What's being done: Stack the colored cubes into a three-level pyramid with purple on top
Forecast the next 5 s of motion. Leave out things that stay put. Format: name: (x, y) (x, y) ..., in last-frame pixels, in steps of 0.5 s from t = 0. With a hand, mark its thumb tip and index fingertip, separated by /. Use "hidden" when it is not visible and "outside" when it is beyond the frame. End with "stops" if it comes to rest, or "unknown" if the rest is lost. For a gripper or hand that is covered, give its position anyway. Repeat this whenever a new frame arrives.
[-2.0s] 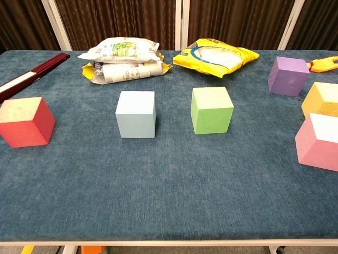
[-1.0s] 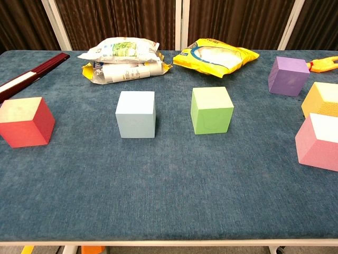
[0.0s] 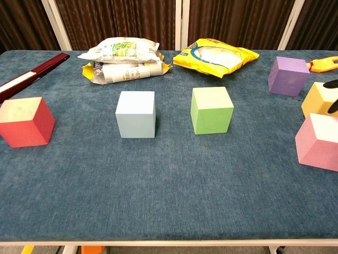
pink cube: (327, 142) (327, 142) (307, 112) (272, 95) (254, 107) (254, 108) (251, 109) (245, 110) stops
left robot hand: outside outside outside outside outside outside outside outside outside (27, 116)/(41, 44) (68, 122)/(75, 58)
right robot hand: (337, 155)/(324, 86) (335, 155)/(323, 85) (312, 122)/(302, 50) (277, 103)/(252, 43) (259, 113)/(234, 59) (260, 118)/(233, 64) (252, 117)/(226, 62) (246, 118)/(220, 64) (251, 113)/(225, 59) (276, 76)/(268, 17) (312, 55)/(313, 0)

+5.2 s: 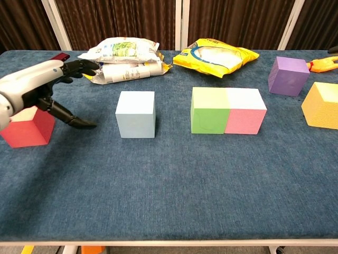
light blue cube: (136, 114) (136, 114) (137, 113) (156, 107) (165, 107) (171, 109) (173, 110) stops
left robot hand: (96, 125)/(98, 67) (124, 126)/(127, 74) (136, 117)/(134, 69) (155, 111)/(152, 63) (164, 111)/(160, 64) (170, 113)/(166, 66) (172, 114)/(168, 67) (174, 114)/(171, 66) (169, 112)/(166, 61) (109, 112)/(113, 57) (43, 125)/(59, 67)
right robot hand: (329, 51)/(332, 0) (329, 60)/(329, 0) (327, 68)/(321, 6) (330, 69)/(322, 7) outside outside outside outside outside outside outside

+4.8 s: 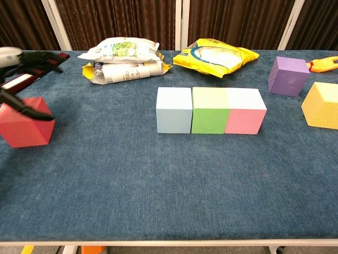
yellow cube: (327, 105) (327, 105) (327, 105) (329, 107) (330, 100) (331, 89) (330, 85) (315, 72) (293, 66) (271, 68) (261, 70)
red cube: (25, 122) (25, 122) (25, 122) (25, 122) (25, 122) (28, 118) (28, 116) (42, 95) (71, 75) (107, 69) (135, 66)
left robot hand: (53, 118)/(64, 60) (29, 134)/(50, 77) (32, 134)/(52, 78) (28, 132)/(47, 78) (9, 131)/(29, 79) (15, 122)/(31, 74) (14, 121)/(29, 70) (27, 99)/(45, 45) (56, 78)/(76, 26) (95, 69)/(112, 21) (126, 66)/(138, 19)
right robot hand: outside outside (337, 120)/(334, 61) (337, 117)/(324, 60) (337, 108)/(327, 52) (337, 96)/(332, 36) (337, 90)/(331, 30) (330, 75)/(311, 15) (309, 68)/(285, 8) (286, 70)/(263, 13) (275, 72)/(253, 15)

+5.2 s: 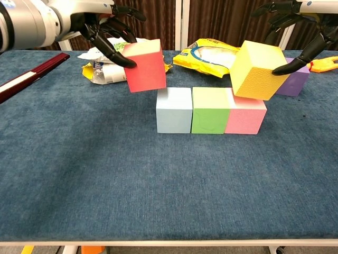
yellow cube: (259, 70) (252, 76) (245, 77) (241, 82) (239, 81) (238, 79) (237, 79) (238, 82) (238, 83) (237, 82) (236, 81)
red cube: (144, 66) (137, 70) (133, 70) (130, 72) (127, 72) (124, 69) (122, 69) (119, 70) (117, 70) (112, 68) (111, 68)
left robot hand: (136, 65)/(145, 20) (129, 70)/(139, 22) (125, 70)/(135, 22) (121, 73)/(132, 25) (118, 72)/(129, 25) (115, 69)/(127, 22) (112, 69)/(125, 23) (110, 70)/(122, 23) (108, 70)/(119, 23) (102, 68)/(114, 21) (101, 68)/(112, 21)
right robot hand: (273, 72)/(251, 15) (267, 76)/(242, 22) (257, 76)/(229, 24) (252, 81)/(224, 31) (250, 80)/(223, 30) (248, 76)/(222, 28) (247, 77)/(221, 28) (249, 79)/(222, 30) (248, 82)/(220, 31) (238, 81)/(212, 30) (233, 79)/(209, 28)

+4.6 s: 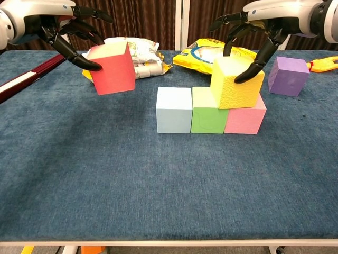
red cube: (111, 68) (111, 68) (111, 68) (120, 65) (152, 73) (173, 76) (185, 80) (189, 81) (192, 81) stops
left robot hand: (101, 68)/(112, 21) (101, 68)/(112, 21) (100, 68)/(112, 21) (110, 66)/(121, 16) (144, 75)/(152, 23) (167, 79)/(172, 26) (179, 83)/(183, 31) (183, 83)/(187, 31) (187, 83)/(189, 31) stops
right robot hand: (236, 81)/(210, 30) (232, 79)/(209, 28) (235, 79)/(211, 28) (263, 61)/(242, 14) outside outside outside outside outside outside outside

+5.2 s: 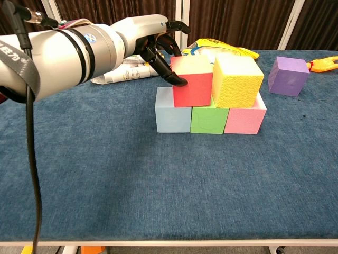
left robot hand: (186, 83)/(189, 32) (191, 85)/(193, 34) (191, 85)/(193, 34) (188, 86)/(193, 34) (165, 86)/(171, 32) (72, 91)/(86, 36) (8, 81)/(21, 13) outside outside outside outside
right robot hand: outside outside outside outside (331, 61)/(313, 11) (296, 64)/(271, 7) (242, 72)/(216, 14) (201, 85)/(177, 30) (204, 88)/(180, 36) (200, 85)/(179, 32) (199, 82)/(178, 30)

